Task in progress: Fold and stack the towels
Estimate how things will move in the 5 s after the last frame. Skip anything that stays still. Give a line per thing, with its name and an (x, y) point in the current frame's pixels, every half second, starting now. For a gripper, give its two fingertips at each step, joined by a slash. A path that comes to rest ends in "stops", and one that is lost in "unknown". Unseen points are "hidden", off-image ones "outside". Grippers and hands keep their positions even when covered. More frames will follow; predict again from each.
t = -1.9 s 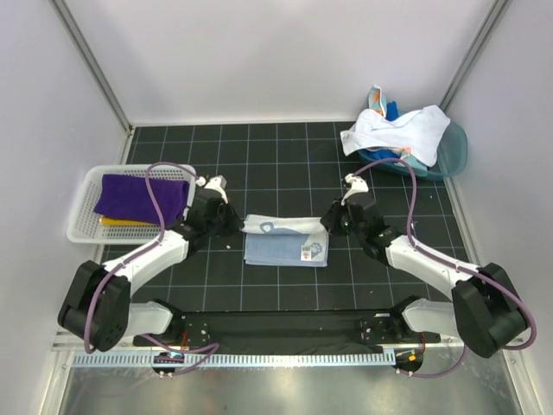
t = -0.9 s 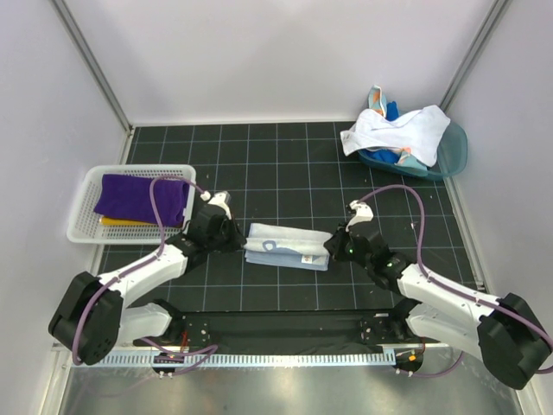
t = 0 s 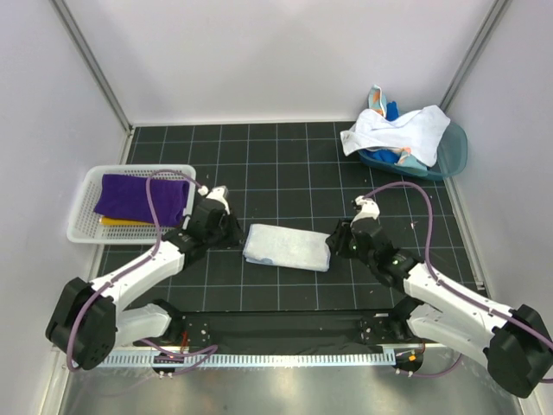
light blue and white towel: (288, 247) (288, 247) (288, 247) (288, 247) (288, 247) (288, 248) (255, 236) (220, 224) (194, 212) (186, 199) (177, 189)
robot's left gripper: (241, 236)/(245, 236) (251, 254)/(253, 254) (249, 244)/(258, 244) (234, 237)/(253, 234) (240, 245)/(258, 242) (253, 243)/(267, 242) (252, 244)/(252, 244) (213, 216)/(213, 216) (159, 194)/(159, 194) (137, 181)/(137, 181) (132, 181)/(132, 181)
robot's right gripper: (327, 240)/(337, 241) (328, 252)/(335, 253) (335, 252)/(340, 253) (335, 240)/(339, 241) (318, 250)/(323, 250) (321, 257)/(326, 257) (320, 255)/(326, 255) (308, 230)/(315, 230) (316, 235)/(322, 234) (315, 239)/(321, 238) (314, 239)/(320, 238)

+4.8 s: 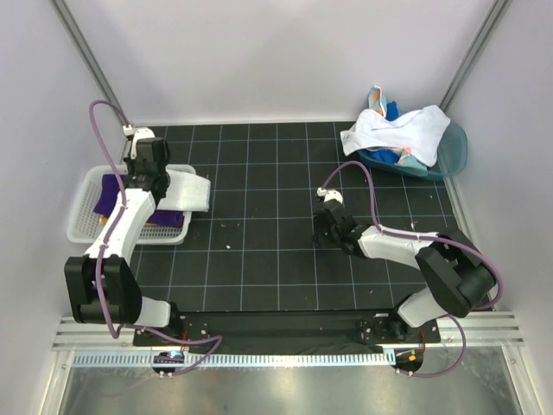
light blue and white towel: (180, 190) (172, 188) (158, 189) (152, 191) (147, 192) stops
robot's left gripper: (136, 181)/(136, 181) (127, 180)/(127, 180) (119, 178)/(119, 178) (117, 181)/(118, 180) (108, 181)/(125, 173) (166, 182)/(186, 175) (192, 209)/(213, 209) (200, 218)/(220, 219) (204, 219)/(224, 221) stops
robot's right gripper: (314, 239)/(320, 238) (313, 239)/(319, 238) (313, 239)/(319, 238) (312, 239)/(319, 238) (312, 239)/(319, 238) (320, 224)/(332, 224) (346, 131)/(365, 137) (359, 132)/(381, 136) (357, 145)/(378, 149) (360, 143)/(377, 151) (370, 145)/(372, 146)

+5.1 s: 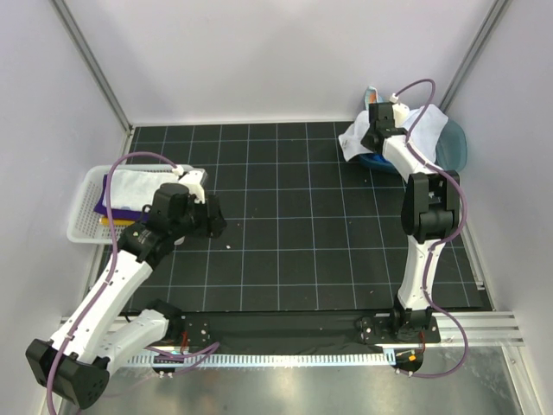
white towel: (395, 133) (393, 133) (393, 133) (395, 120) (390, 100) (341, 119) (290, 213) (278, 264) (286, 258) (296, 245) (299, 241)
robot's left gripper: (208, 221)/(226, 223) (208, 221)/(227, 223) (209, 221)/(227, 224) (210, 222)/(227, 224) (208, 221)/(226, 224) (196, 217)/(215, 218) (192, 215)/(213, 215) (226, 224)/(243, 222) (232, 243)/(248, 241) (244, 265)/(259, 266) (270, 281)/(285, 288)
robot's right gripper: (368, 144)/(372, 146) (364, 150)/(376, 159) (365, 147)/(369, 150) (379, 120)/(379, 120) (390, 65)/(390, 65) (329, 56)/(329, 56) (283, 243)/(283, 243) (286, 322)/(286, 322) (303, 268)/(304, 268) (319, 240)/(320, 240) (320, 238)/(321, 238)

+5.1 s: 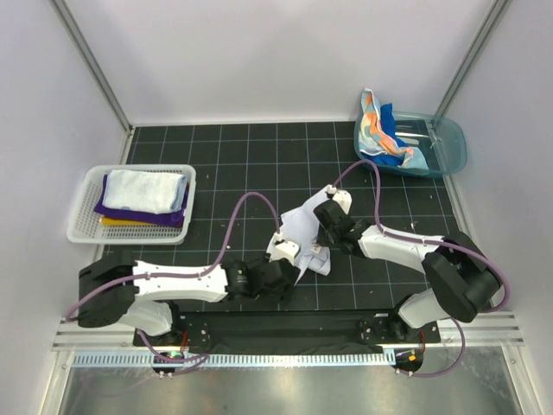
white towel: (299, 241) (298, 240) (299, 239) (302, 233) (307, 232) (307, 232) (305, 232) stops
robot's left gripper: (276, 284)/(291, 292) (275, 285)/(286, 292) (279, 285)/(279, 285) (280, 275)/(280, 275) (281, 259)/(281, 259) (279, 248)/(279, 248) (278, 242)/(278, 242) (276, 241)/(276, 241) (273, 239)/(273, 239) (274, 232)/(274, 232) (271, 239)/(271, 239)
robot's right gripper: (320, 237)/(322, 237) (320, 237)/(321, 237) (319, 237)/(322, 238) (319, 232)/(331, 233) (329, 248)/(339, 249) (325, 251)/(334, 250) (318, 258)/(327, 257) (324, 257)/(331, 256) (326, 245)/(327, 245) (323, 240)/(327, 239) (321, 244)/(330, 243)

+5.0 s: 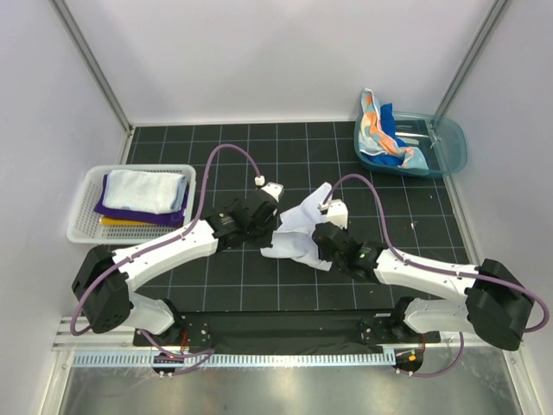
white towel: (302, 230) (302, 230) (304, 225) (288, 207) (281, 223) (278, 225) (281, 228) (289, 227) (289, 210) (289, 209) (289, 216)
robot's left gripper: (271, 239)/(271, 239) (270, 239)/(270, 239) (264, 213)/(264, 213) (243, 181)/(243, 181) (233, 176)/(233, 176) (232, 191)/(232, 191) (228, 186)/(228, 186) (241, 173)/(241, 173) (251, 143)/(251, 143) (260, 138)/(260, 138) (259, 159)/(259, 159)
robot's right gripper: (321, 244)/(329, 242) (326, 242)/(326, 242) (326, 206)/(326, 206) (330, 177)/(330, 177) (332, 174)/(332, 174) (328, 189)/(328, 189) (332, 185)/(332, 185) (325, 170)/(325, 170) (323, 145)/(323, 145) (317, 149)/(317, 149) (319, 160)/(319, 160)

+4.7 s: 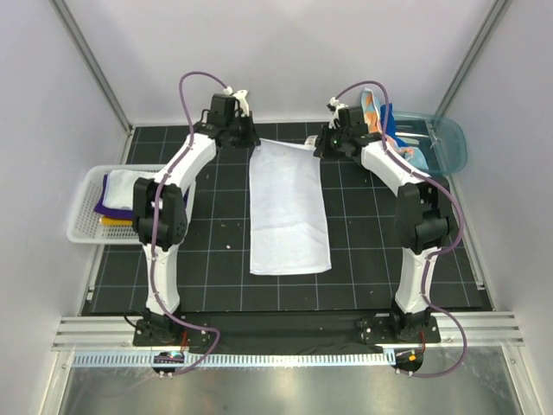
white towel: (289, 210) (289, 219) (290, 226) (290, 231) (290, 235) stops
robot's left gripper: (260, 142)/(260, 142) (259, 168)/(259, 168) (257, 186)/(257, 186) (260, 207)/(260, 207) (259, 217)/(259, 217) (258, 229)/(258, 229) (244, 249)/(247, 250) (246, 252)/(249, 253) stops
robot's right gripper: (317, 154)/(317, 154) (321, 170)/(321, 170) (322, 190)/(322, 190) (328, 212)/(328, 212) (330, 226)/(330, 226) (329, 238)/(329, 238) (332, 256)/(341, 255) (325, 257)/(333, 258) (314, 259)/(322, 260) (311, 260)/(319, 261) (310, 263)/(318, 263)

